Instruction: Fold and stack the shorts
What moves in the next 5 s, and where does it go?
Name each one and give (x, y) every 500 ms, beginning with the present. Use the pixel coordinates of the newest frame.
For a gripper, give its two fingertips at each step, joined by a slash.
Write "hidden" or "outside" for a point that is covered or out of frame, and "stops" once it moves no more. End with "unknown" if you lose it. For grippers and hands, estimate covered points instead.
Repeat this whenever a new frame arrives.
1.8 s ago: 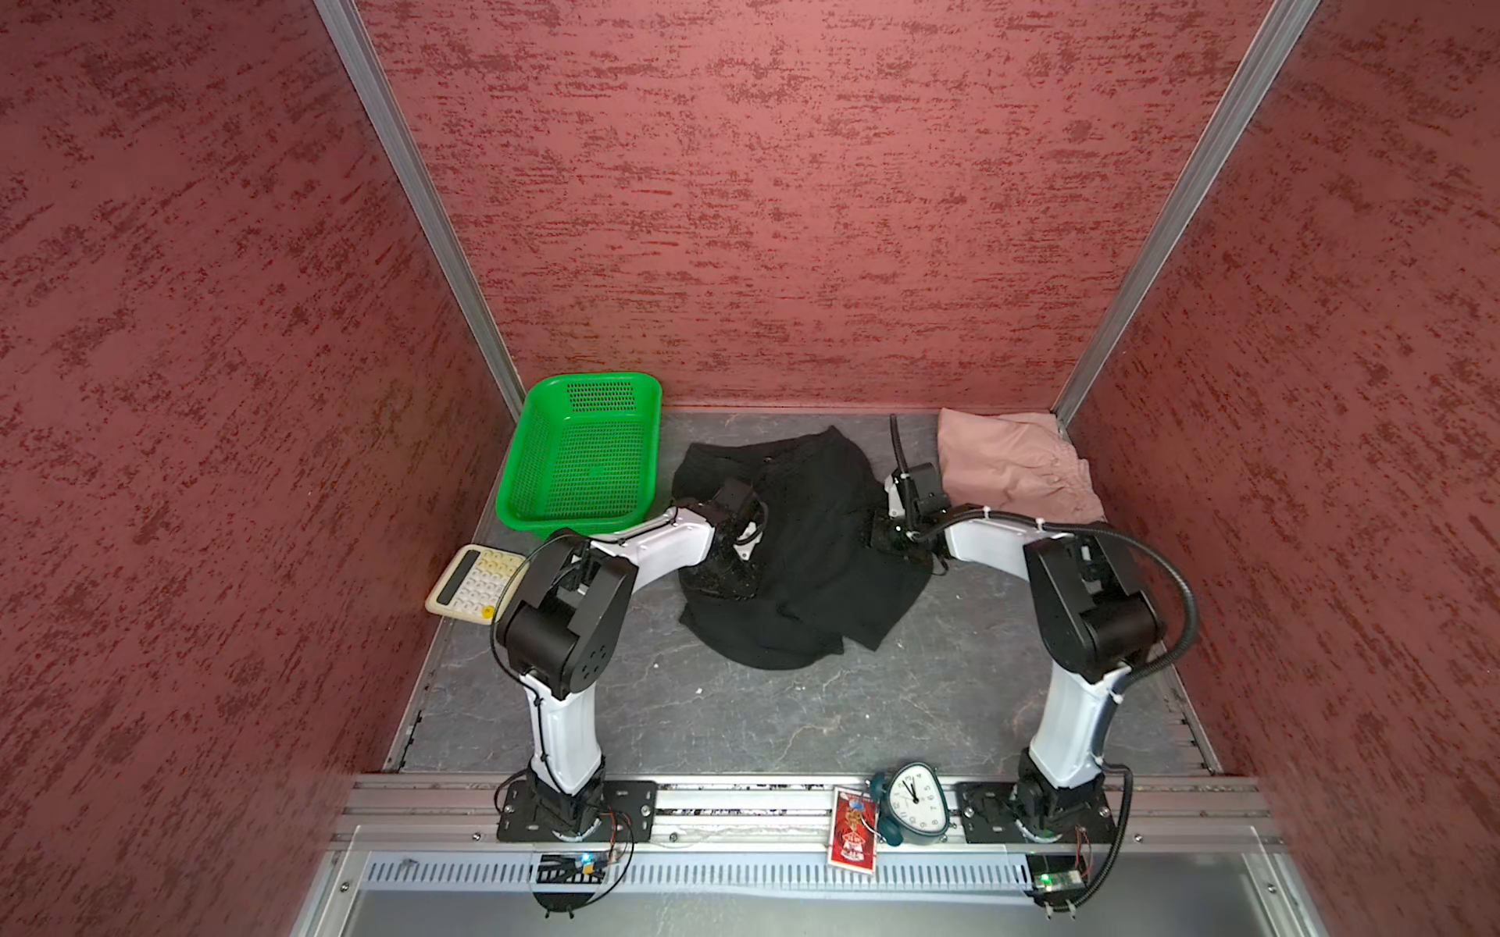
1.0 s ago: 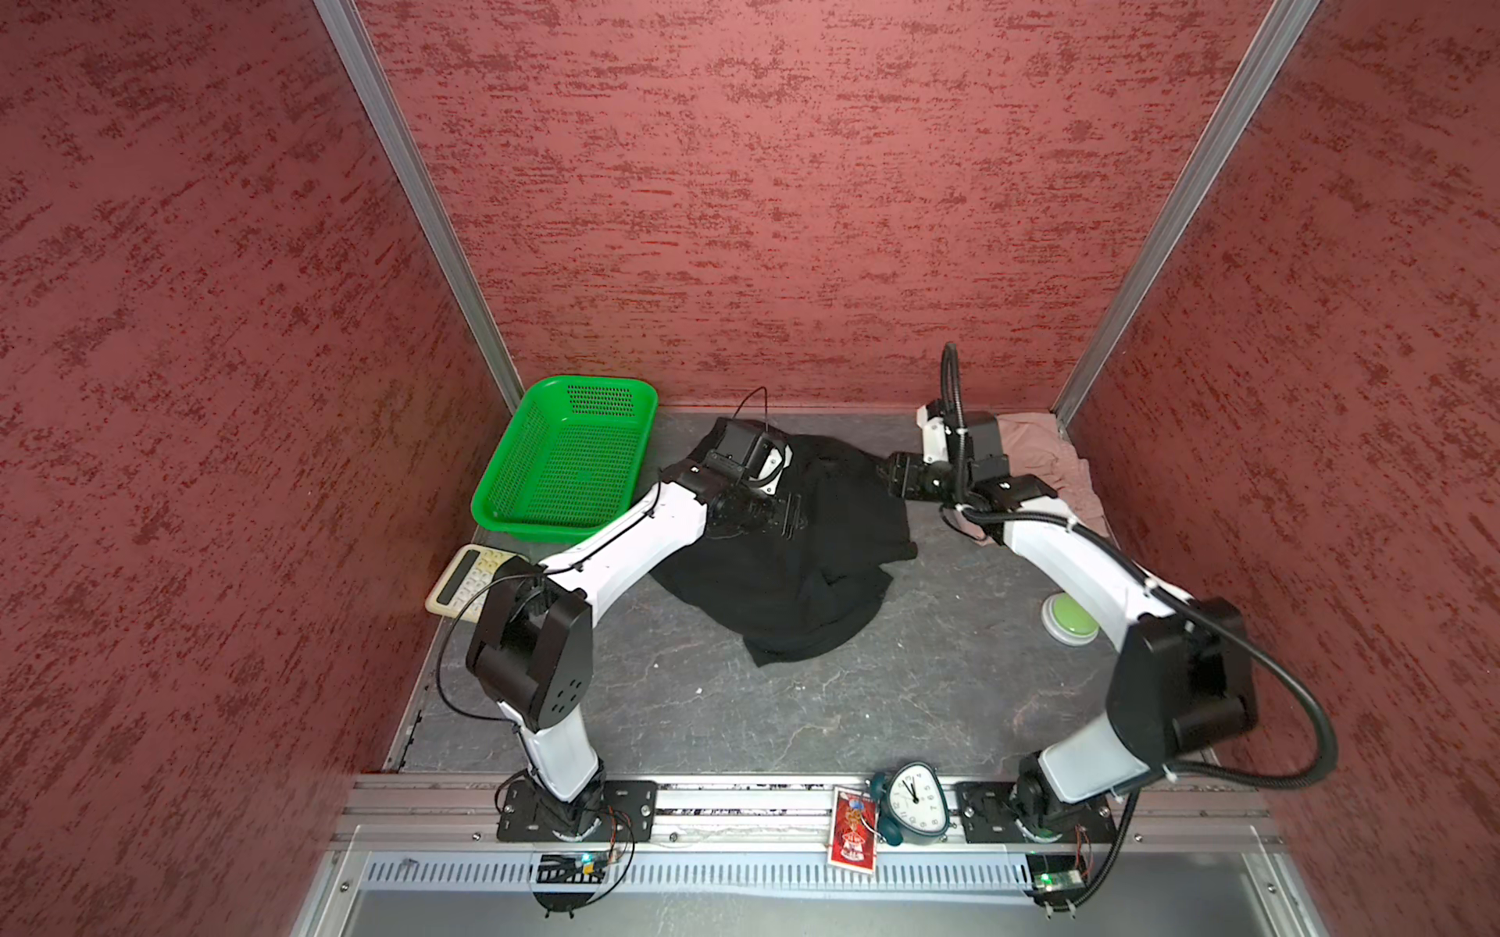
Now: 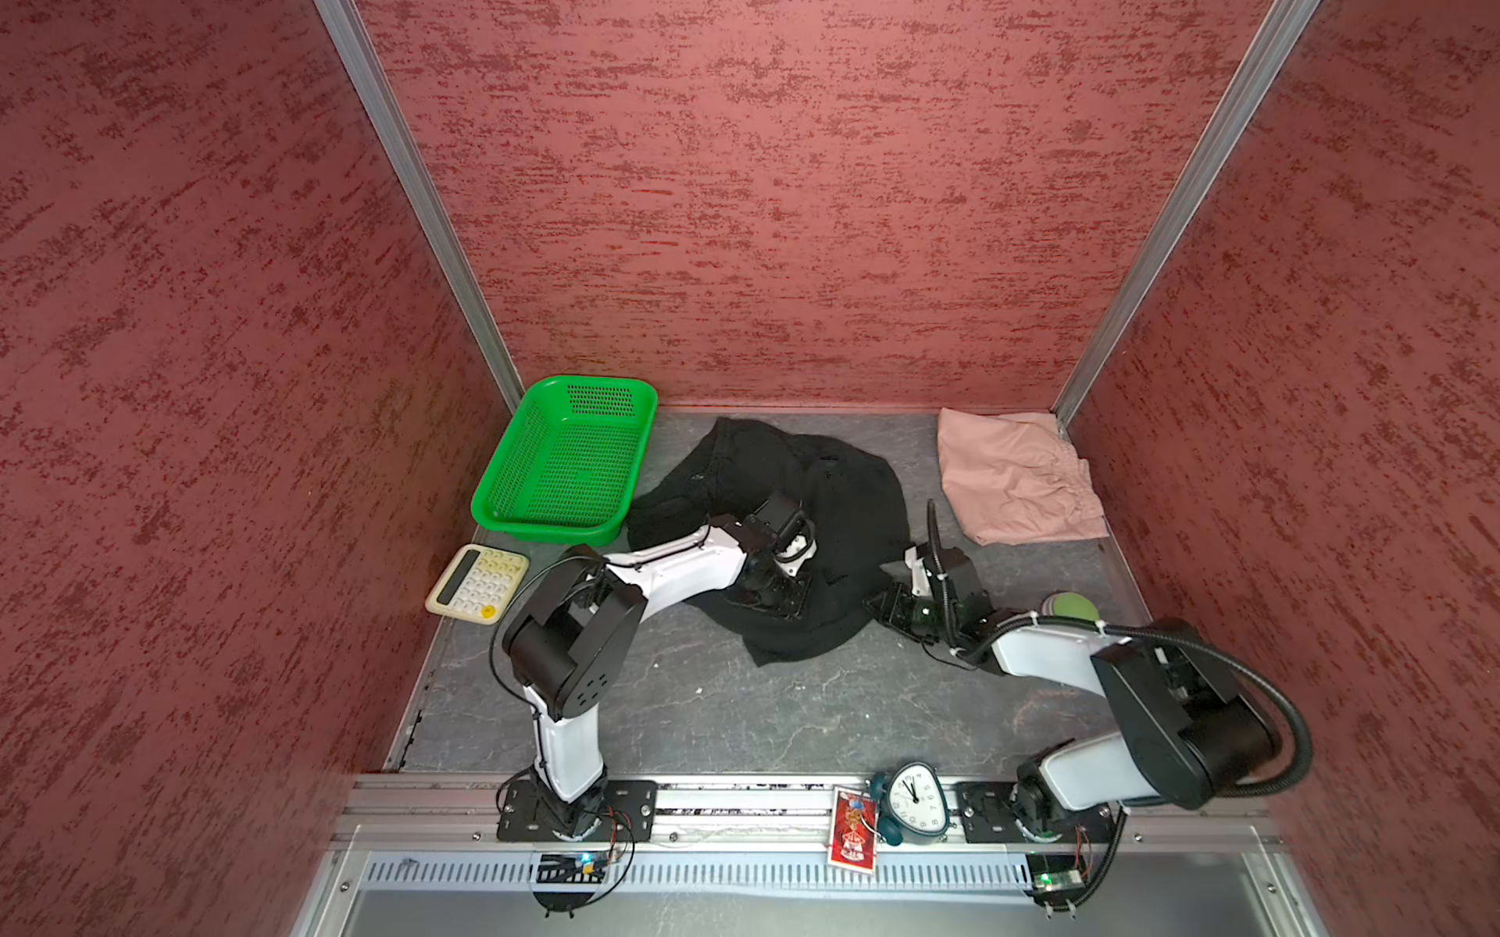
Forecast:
black shorts: (783, 534) (805, 535) (839, 536) (839, 536) (839, 536) (839, 537) (839, 540) (838, 542) (831, 549) (827, 569) (827, 569)
robot's left gripper: (800, 616)/(805, 617) (778, 577)/(788, 579) (742, 568)/(774, 573) (720, 551)/(743, 553) (708, 551)/(742, 556) (704, 554)/(740, 561) (713, 555)/(744, 563) (723, 579)/(737, 582) (698, 570)/(699, 570) (662, 581)/(712, 571) (695, 512)/(738, 508)
robot's right gripper: (864, 603)/(880, 612) (904, 573)/(906, 574) (953, 543)/(981, 554) (899, 672)/(929, 682) (887, 640)/(908, 652) (917, 651)/(918, 652) (921, 658)/(923, 659) (925, 653)/(927, 654) (944, 649)/(951, 651) (954, 627)/(995, 641) (963, 566)/(989, 578)

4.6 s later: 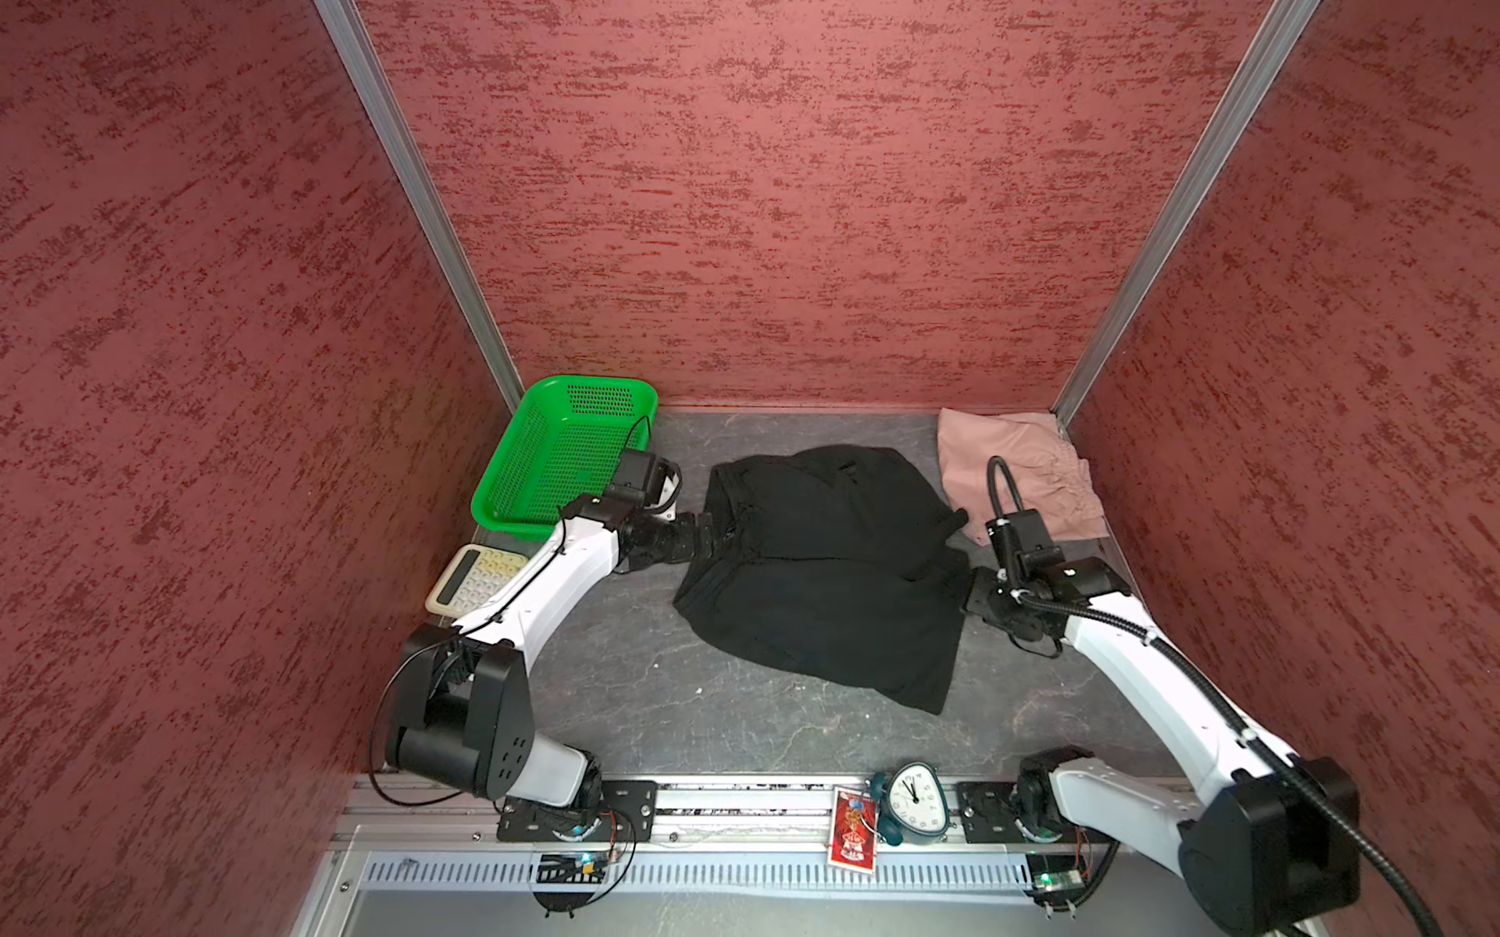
black shorts: (827, 569) (827, 569) (827, 569) (827, 569) (819, 560) (811, 551) (811, 553) (811, 552) (810, 542) stops
robot's left gripper: (667, 554)/(718, 545) (698, 514)/(737, 511) (710, 494)/(748, 491) (730, 500)/(740, 500) (724, 496)/(725, 496) (709, 484)/(709, 484) (711, 483)/(712, 483) (714, 481)/(714, 481) (710, 479)/(710, 479) (701, 478)/(709, 477) (662, 457)/(711, 450)
robot's right gripper: (966, 601)/(1003, 616) (960, 568)/(976, 575) (953, 481)/(982, 490) (888, 450)/(917, 455) (892, 450)/(893, 451) (893, 388)/(917, 393) (879, 423)/(912, 428) (868, 429)/(869, 429) (874, 367)/(875, 367) (870, 380)/(881, 380) (880, 416)/(917, 414)

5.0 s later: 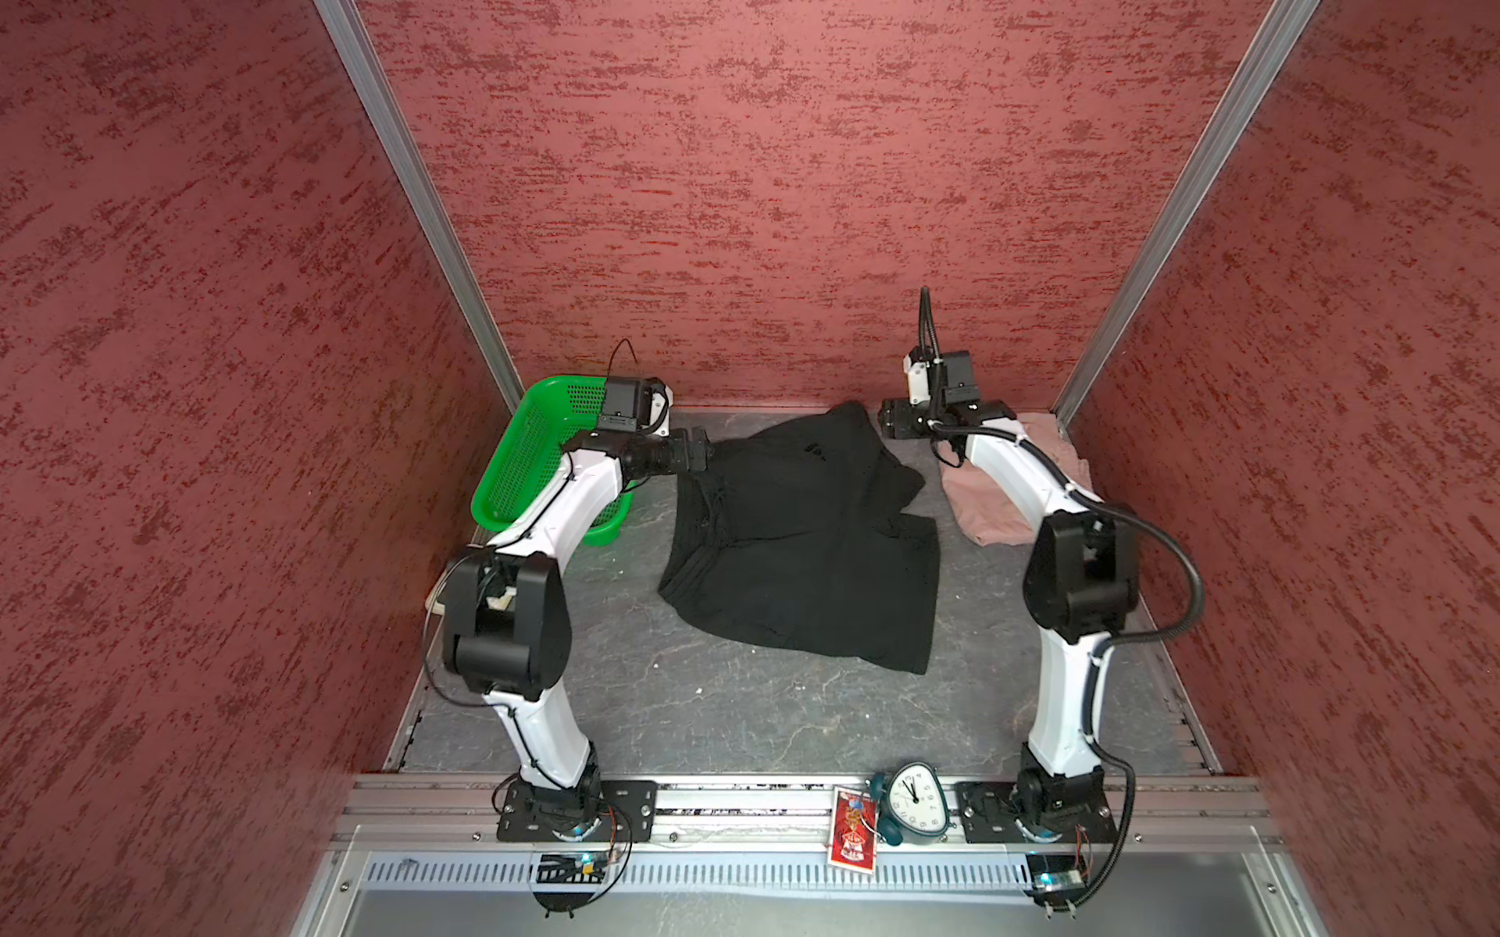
black shorts: (804, 536) (804, 536) (804, 536) (804, 536) (804, 537) (807, 541) (809, 544) (811, 544) (812, 538) (819, 548) (826, 559)
robot's left gripper: (662, 457)/(711, 450) (633, 590)/(685, 569) (642, 619)/(685, 594) (650, 611)/(688, 585) (656, 605)/(689, 583) (673, 594)/(675, 593) (660, 610)/(688, 593) (670, 609)/(693, 597) (676, 565)/(678, 564) (656, 569)/(658, 568) (653, 580)/(656, 579)
robot's right gripper: (880, 416)/(917, 414) (897, 627)/(942, 627) (915, 665)/(950, 683) (910, 659)/(926, 669) (926, 663)/(928, 664) (941, 654)/(942, 655) (945, 650)/(947, 651) (946, 651)/(948, 651) (963, 613)/(964, 614) (1004, 551)/(1006, 552) (986, 500)/(988, 501)

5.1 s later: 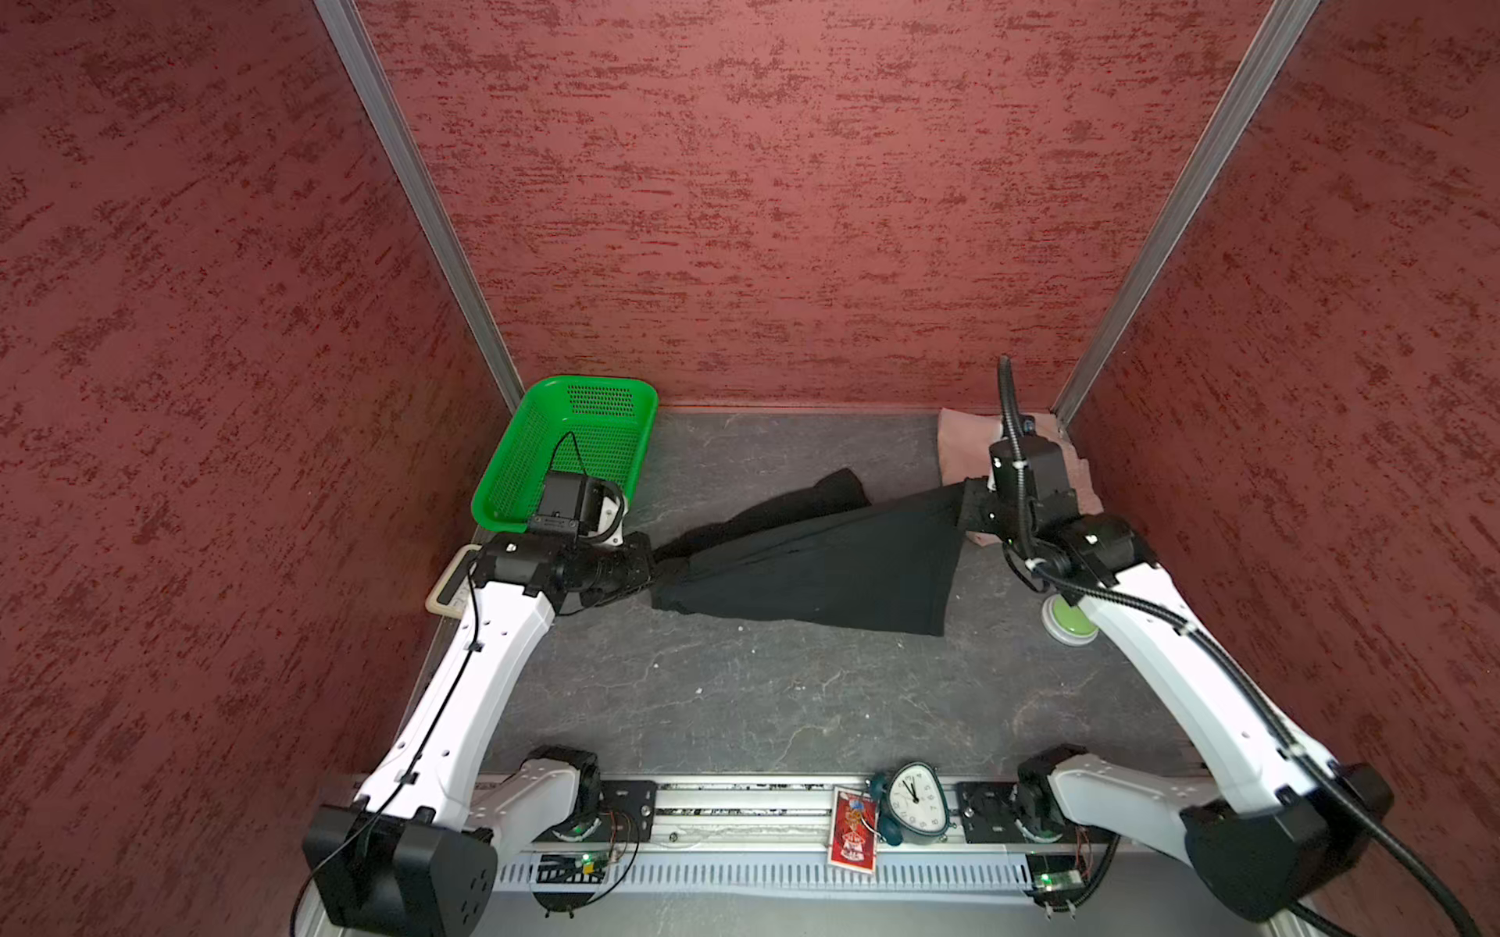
black shorts: (827, 560) (816, 549) (793, 548) (785, 548) (788, 551) (817, 562) (837, 569) stops
robot's left gripper: (653, 573)/(655, 572) (647, 544)/(650, 543) (623, 542)/(666, 523) (586, 487)/(641, 466) (699, 513)/(745, 504) (706, 531)/(752, 523) (734, 495)/(778, 492) (709, 515)/(751, 503) (696, 538)/(738, 523) (650, 483)/(701, 473) (620, 514)/(671, 498)
robot's right gripper: (980, 489)/(982, 490) (928, 443)/(929, 443) (887, 442)/(913, 440) (887, 468)/(909, 470) (882, 563)/(889, 565) (922, 596)/(938, 605) (911, 514)/(925, 518) (887, 522)/(898, 526) (888, 508)/(908, 518) (863, 489)/(889, 490) (873, 595)/(904, 598)

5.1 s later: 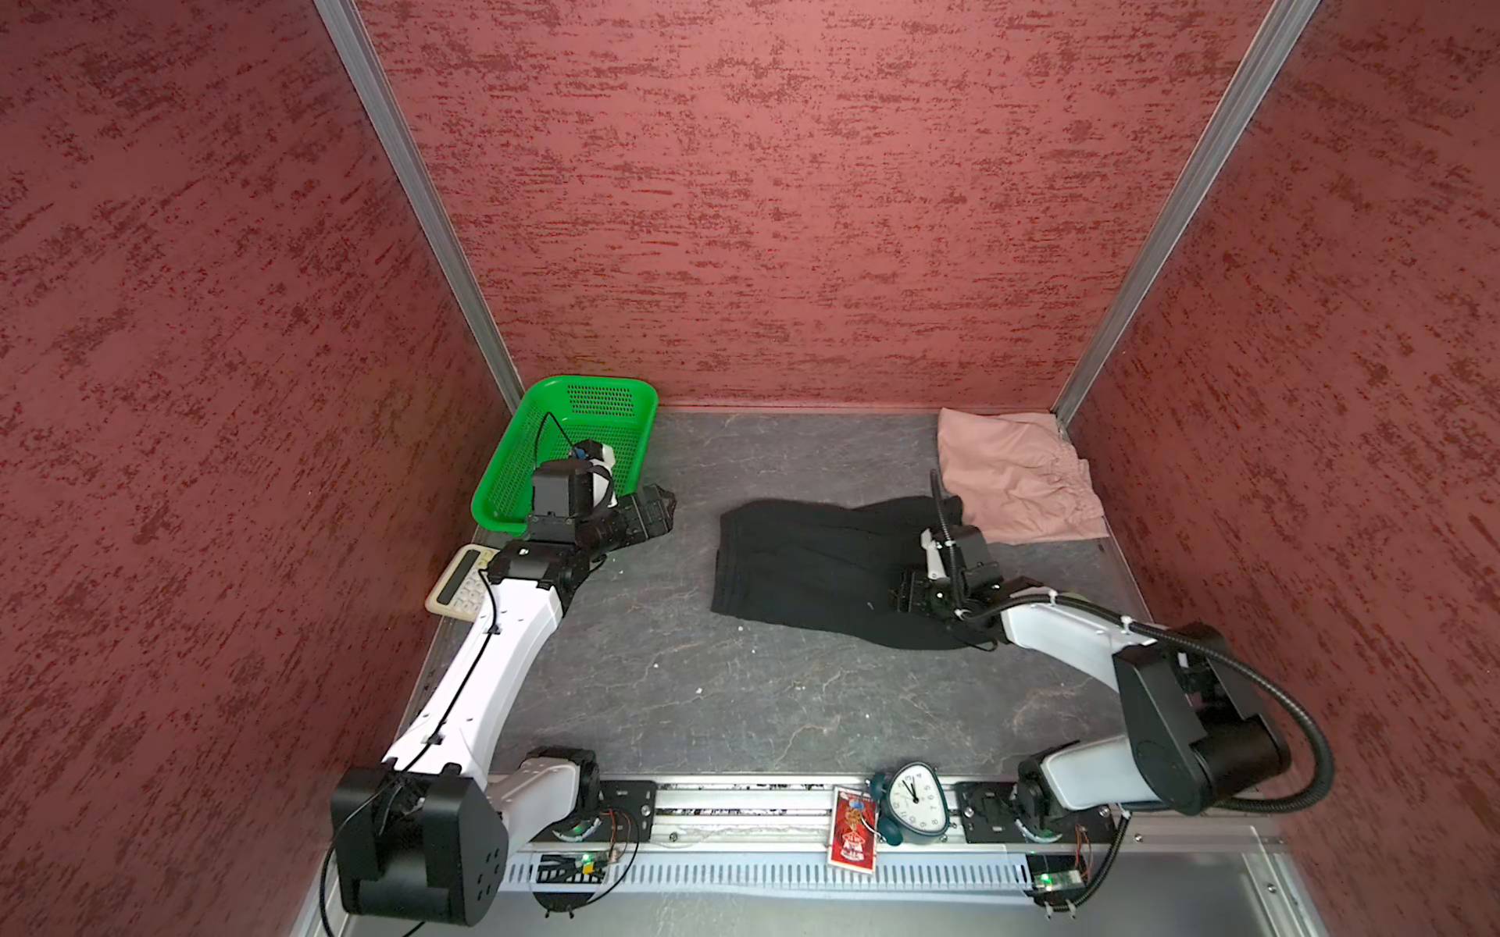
black shorts: (848, 567) (879, 579) stops
robot's left gripper: (622, 515)/(673, 499) (616, 519)/(669, 503) (588, 516)/(643, 498) (594, 535)/(647, 517) (588, 541)/(641, 520) (615, 569)/(658, 540) (707, 605)/(736, 573) (737, 603)/(760, 569) (744, 611)/(766, 573) (748, 615)/(773, 576) (769, 614)/(782, 597)
robot's right gripper: (892, 591)/(924, 598) (873, 548)/(909, 548) (762, 637)/(798, 587) (773, 657)/(793, 601) (766, 638)/(785, 590) (769, 613)/(772, 608) (767, 616)/(770, 612) (768, 620)/(771, 616) (771, 623)/(773, 619) (768, 622)/(771, 618) (755, 630)/(763, 618)

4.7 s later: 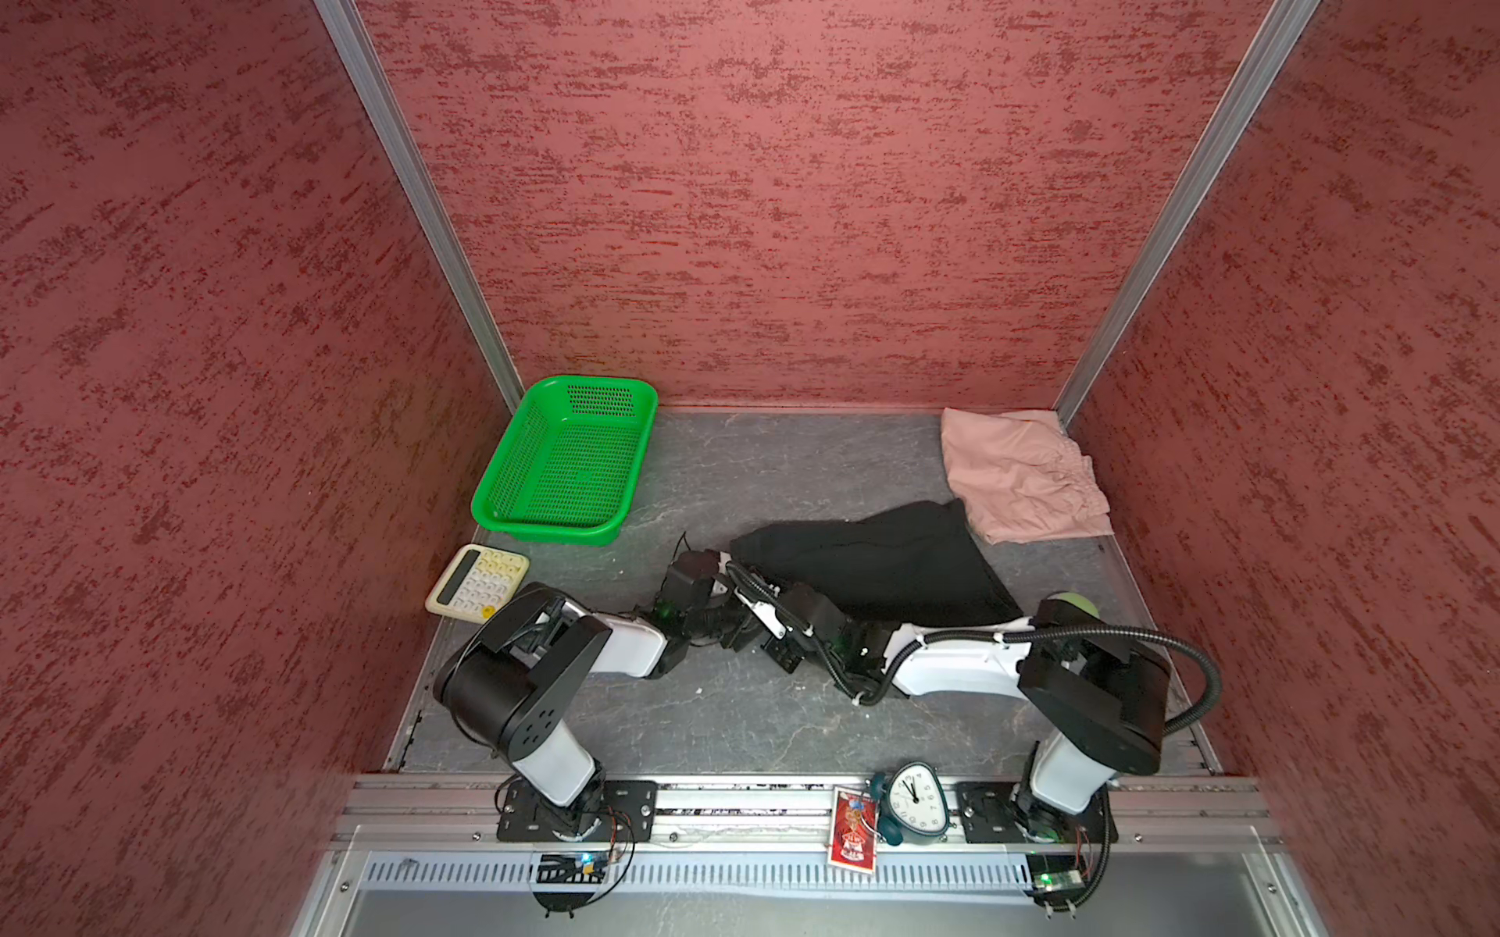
black shorts: (879, 579) (878, 580) (877, 581) (877, 581) (877, 581) (877, 581) (877, 581) (877, 580) (877, 579) (854, 580) (819, 580)
robot's left gripper: (769, 621)/(792, 589) (757, 606)/(774, 590) (732, 613)/(769, 586) (673, 591)/(710, 559) (622, 614)/(658, 574) (668, 643)/(702, 605) (714, 623)/(736, 583) (745, 613)/(760, 574) (745, 605)/(762, 579) (744, 584)/(746, 582) (685, 543)/(688, 542)
robot's right gripper: (759, 618)/(762, 614) (745, 633)/(768, 599) (781, 627)/(813, 595) (739, 668)/(765, 620) (739, 661)/(754, 612) (748, 628)/(750, 624) (754, 618)/(757, 614) (754, 618)/(757, 614) (754, 619)/(756, 615) (741, 620)/(777, 577) (799, 569)/(804, 566)

